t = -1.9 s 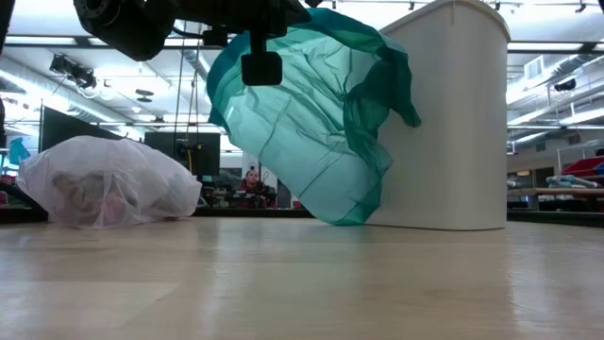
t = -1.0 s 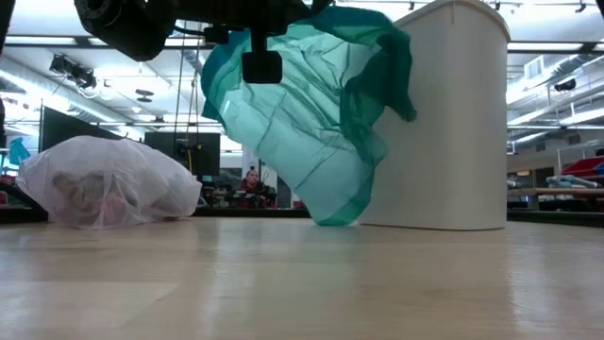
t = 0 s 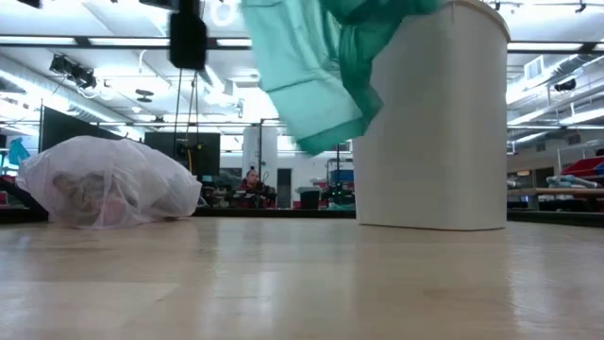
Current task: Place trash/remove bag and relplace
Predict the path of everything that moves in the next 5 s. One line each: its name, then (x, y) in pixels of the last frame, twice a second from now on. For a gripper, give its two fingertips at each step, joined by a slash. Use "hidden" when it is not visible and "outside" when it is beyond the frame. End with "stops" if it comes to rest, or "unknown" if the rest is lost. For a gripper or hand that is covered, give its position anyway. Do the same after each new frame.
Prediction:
green plastic trash bag: (332, 28) (322, 11) (332, 31) (336, 36) (337, 39) (338, 42) (339, 45) (340, 46) (339, 46) (332, 39) (322, 25)

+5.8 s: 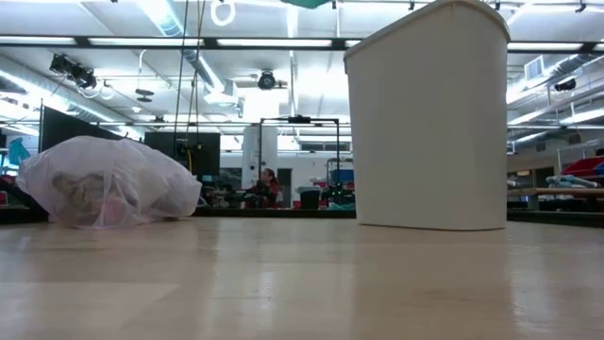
green plastic trash bag: (307, 2) (305, 8) (304, 9) (316, 10) (345, 11) (373, 13) (381, 16) (375, 21) (369, 26) stops

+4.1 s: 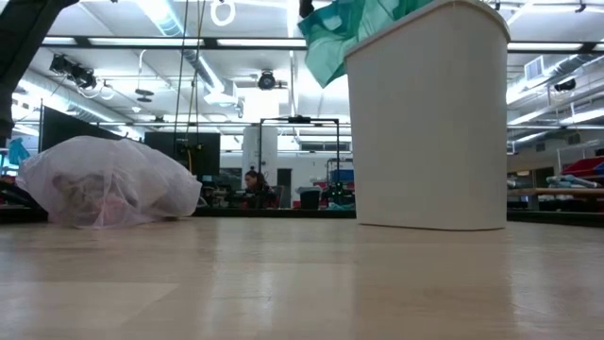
green plastic trash bag: (368, 27) (368, 28) (367, 27) (365, 26) (364, 25) (361, 27) (360, 29) (362, 28) (367, 26) (373, 24) (377, 18)

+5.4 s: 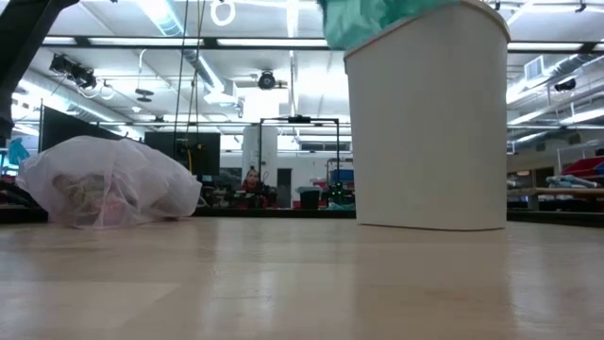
green plastic trash bag: (380, 13) (369, 13) (358, 13) (355, 12) (363, 9) (372, 6) (382, 7) (367, 6) (352, 5) (303, 4) (269, 2)

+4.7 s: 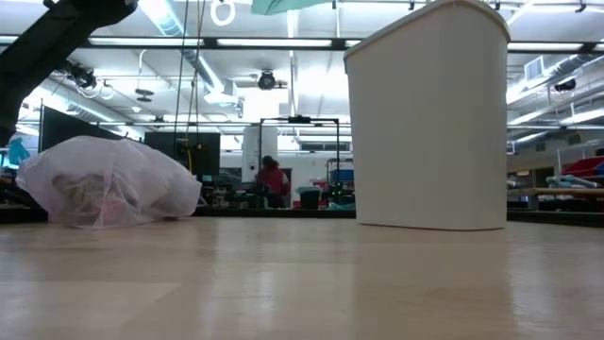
green plastic trash bag: (286, 3) (258, 1) (259, 2) (256, 2) hidden (286, 3) (347, 13) (408, 23) (423, 34) (411, 39) (399, 30)
robot's left gripper: outside outside outside outside outside outside outside outside (383, 12)/(384, 12) (368, 43)/(368, 43) outside

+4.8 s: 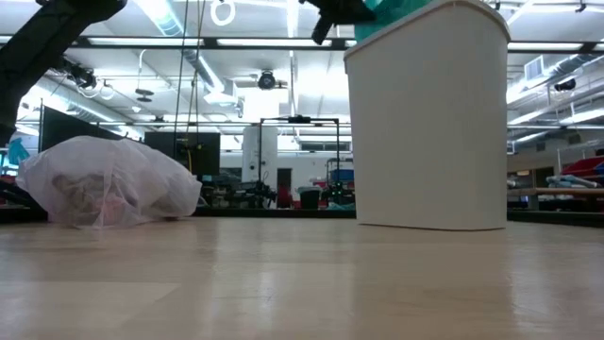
green plastic trash bag: (408, 34) (389, 25) (366, 20) (357, 26) (378, 38) (399, 45) (401, 45) (399, 45) (401, 45) (408, 46) (416, 47)
robot's left gripper: (375, 25)/(375, 25) outside outside outside (384, 3)/(385, 3) (396, 10)/(397, 10) (396, 9)/(396, 9) (398, 5)/(398, 5) (398, 3)/(399, 3) outside (407, 1)/(408, 1)
robot's right gripper: outside outside (409, 16)/(409, 16) (431, 7)/(431, 7) outside outside outside outside outside outside outside

